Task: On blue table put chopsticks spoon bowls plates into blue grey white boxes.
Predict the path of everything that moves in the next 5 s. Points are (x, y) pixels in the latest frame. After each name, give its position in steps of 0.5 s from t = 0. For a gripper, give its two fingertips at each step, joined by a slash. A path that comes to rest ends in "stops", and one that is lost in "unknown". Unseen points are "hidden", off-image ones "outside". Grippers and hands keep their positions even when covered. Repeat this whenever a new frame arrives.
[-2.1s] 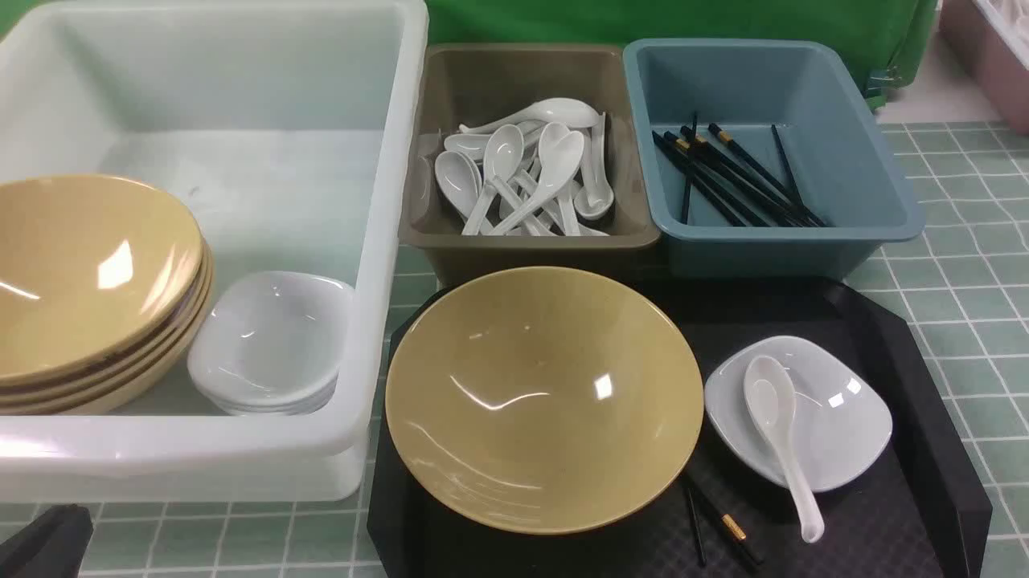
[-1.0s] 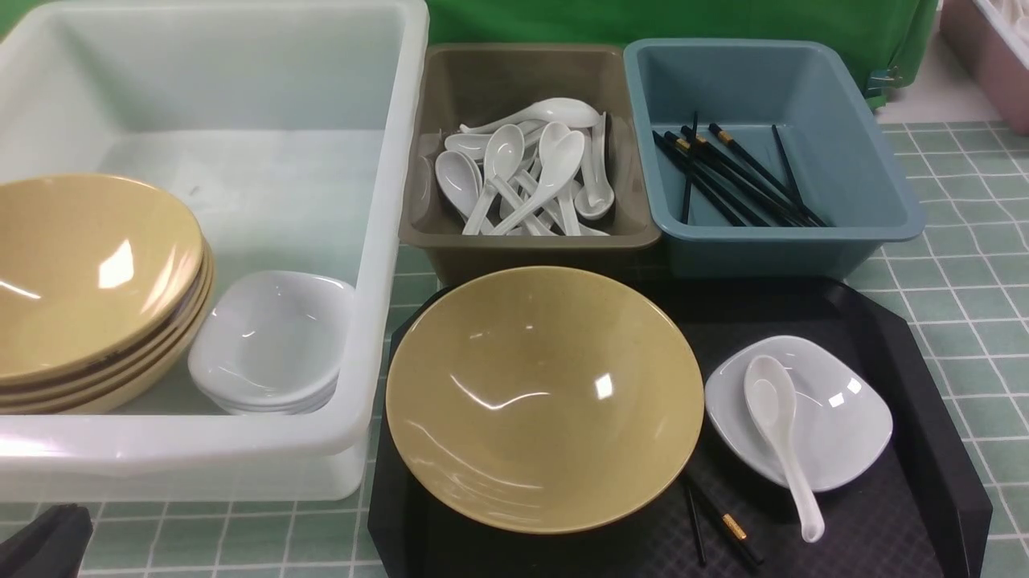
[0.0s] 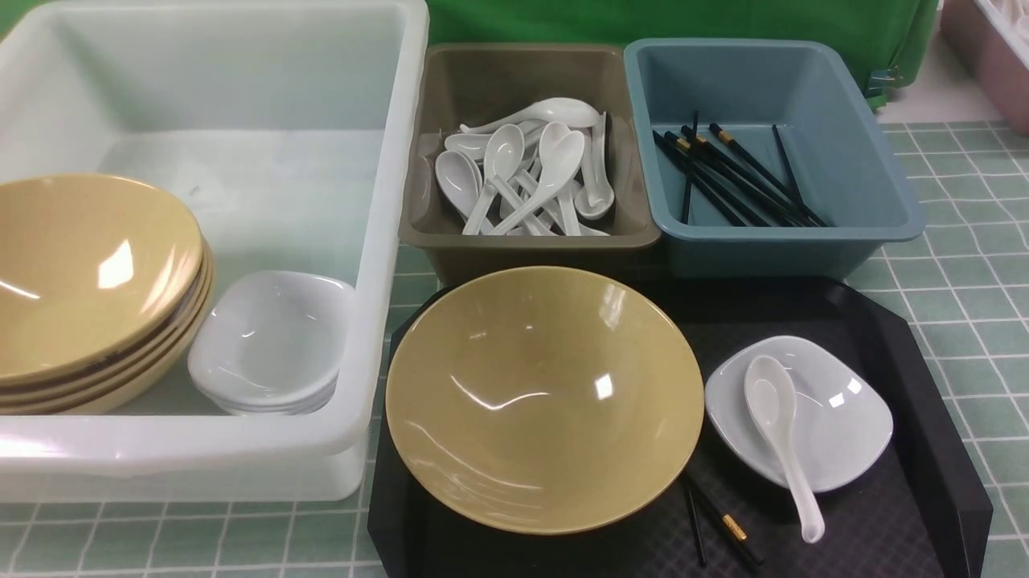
large tan bowl: (543, 400) (543, 400) (543, 400) (543, 400) (560, 406) (628, 430) (631, 430) (632, 429) (633, 429) (633, 400) (651, 364)
black chopstick with gold band: (696, 458) (696, 458) (696, 458) (696, 458) (698, 457) (710, 450) (727, 440) stops
robot's left gripper: outside outside (44, 87)/(44, 86) (495, 273)/(495, 273) (644, 435)/(644, 435) (711, 404)/(712, 404) (507, 314)/(543, 341) (507, 365)/(546, 393) (520, 358)/(540, 373) (542, 314)/(542, 315) (553, 288)/(554, 289)
robot's right gripper: outside outside outside (904, 526)/(907, 523) (864, 551)/(867, 548) (862, 548)/(866, 544) (862, 546)/(866, 542) (862, 543)/(866, 540) stops

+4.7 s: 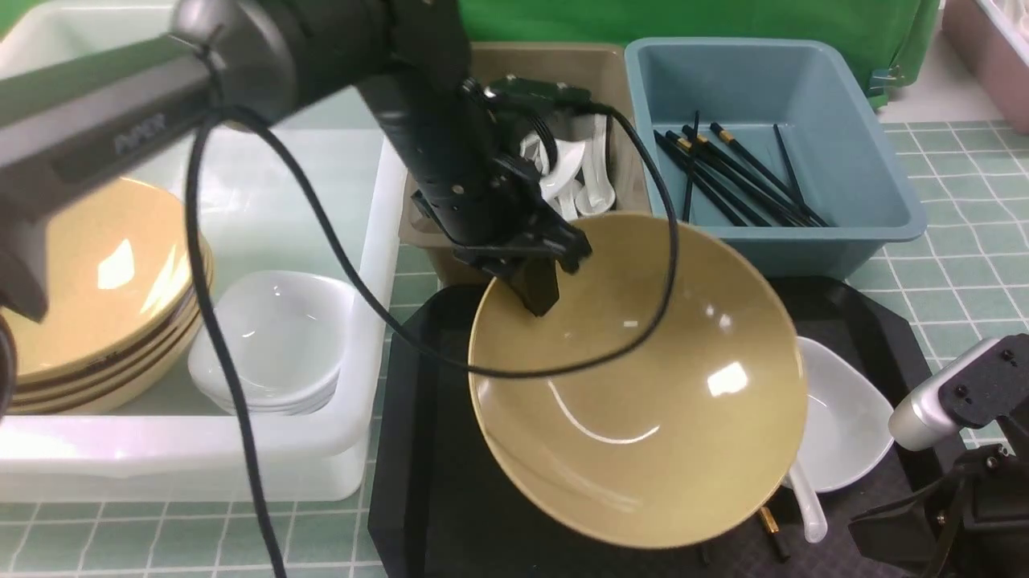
large tan bowl: (637, 380) (661, 353) (611, 169) (56, 144) (51, 252) (47, 256) (42, 260) stops
white soup spoon: (786, 442) (786, 442) (786, 442) (786, 442) (786, 442) (786, 442) (786, 442) (717, 316) (617, 177) (474, 112) (468, 183)
robot's left gripper: (546, 300)/(546, 300) (562, 272)/(563, 272) (457, 72)/(458, 73) outside outside outside (96, 164)/(97, 164) outside outside outside outside
robot's right gripper: (860, 539)/(867, 533) (860, 539)/(868, 532) (859, 547)/(868, 539) (853, 553)/(863, 544) (850, 552)/(861, 543) (838, 524)/(861, 508) (781, 423)/(828, 410) (774, 453)/(798, 446) (569, 160)/(593, 146) (441, 131)/(465, 117) outside

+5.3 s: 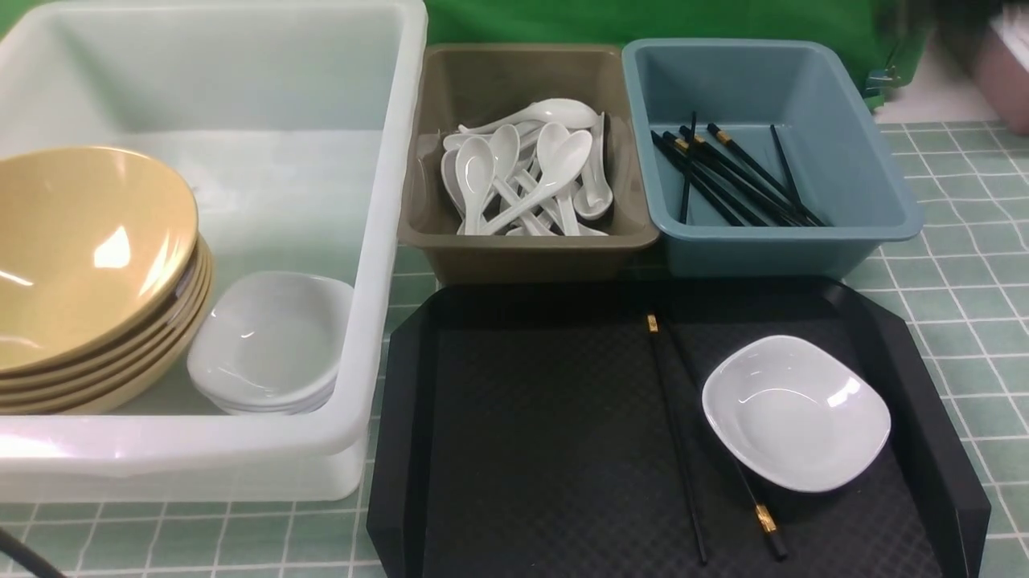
small white dish: (799, 414) (796, 423) (794, 429) (781, 427) (696, 303) (425, 224) (275, 295) (272, 338) stops
black chopstick with gold band: (727, 440) (725, 440) (722, 440) (711, 440) (702, 440) (701, 440) (701, 440) (701, 440) (705, 440) (713, 441) (727, 435)
robot's right gripper: (870, 25)/(882, 20) (797, 459)/(801, 457) (794, 361)/(837, 338) (806, 417)/(845, 409) (823, 372)/(829, 370) (399, 161)/(408, 159) (323, 232)/(355, 229) (519, 278)/(566, 242) (717, 438)/(746, 424) (691, 408)/(720, 398) (714, 435)/(721, 431)

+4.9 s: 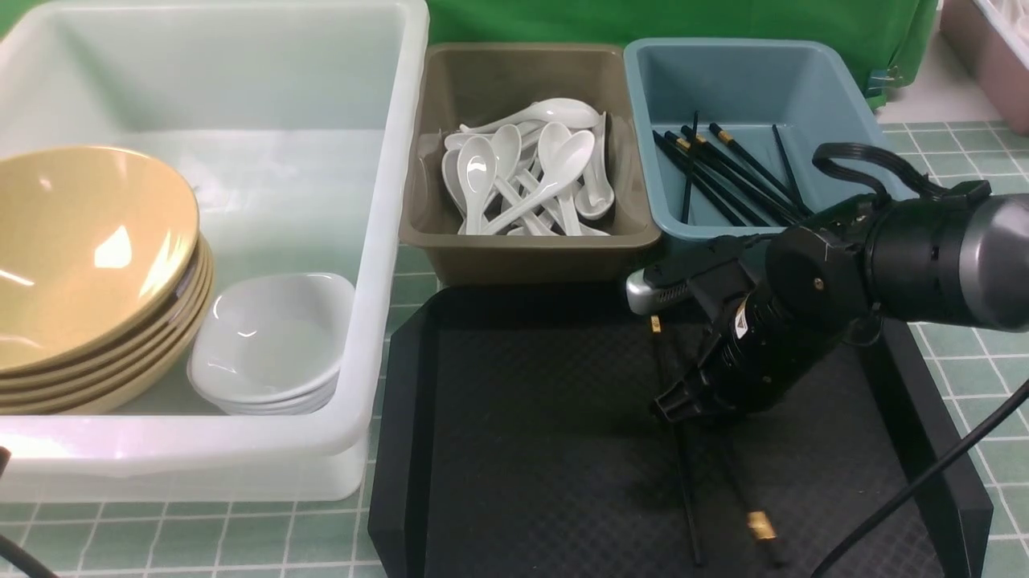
black chopstick with gold band: (719, 442) (729, 333) (731, 205) (732, 180) (732, 180) hidden (725, 177) stops
black chopstick with gold band: (675, 437) (653, 443) (633, 451) (629, 453) (625, 458) (655, 306) (718, 104) (741, 177) stops
robot's right gripper: (697, 427)/(716, 418) (727, 295)/(733, 290) (708, 100)/(716, 98) (677, 238)/(708, 219) (554, 427)/(571, 406) (540, 291)/(545, 284) (710, 74)/(725, 72) (763, 100)/(795, 90) (932, 261)/(939, 255) (1027, 567)/outside outside

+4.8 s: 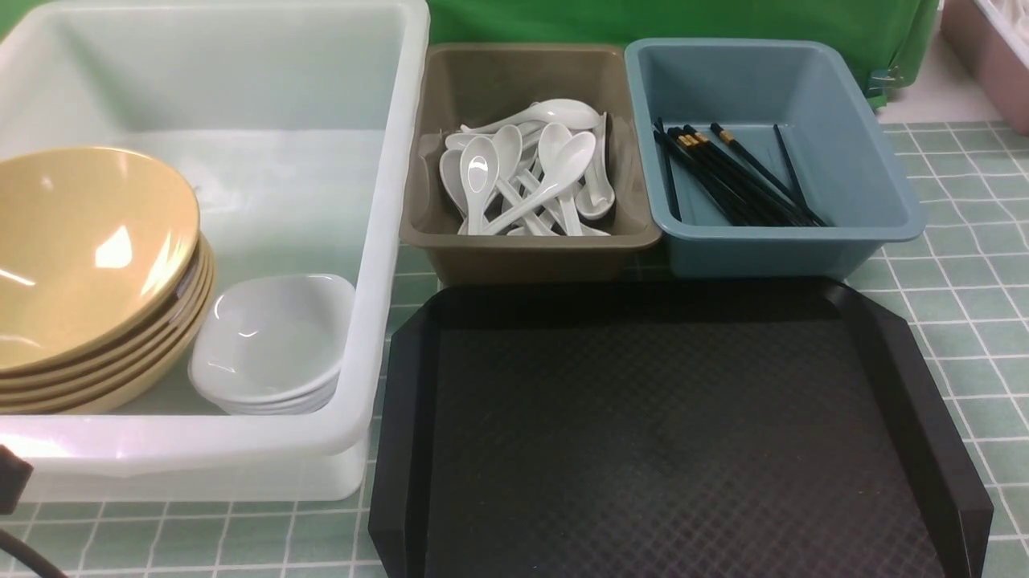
robot's left gripper: outside outside outside outside outside (78, 518)/(79, 518) stops

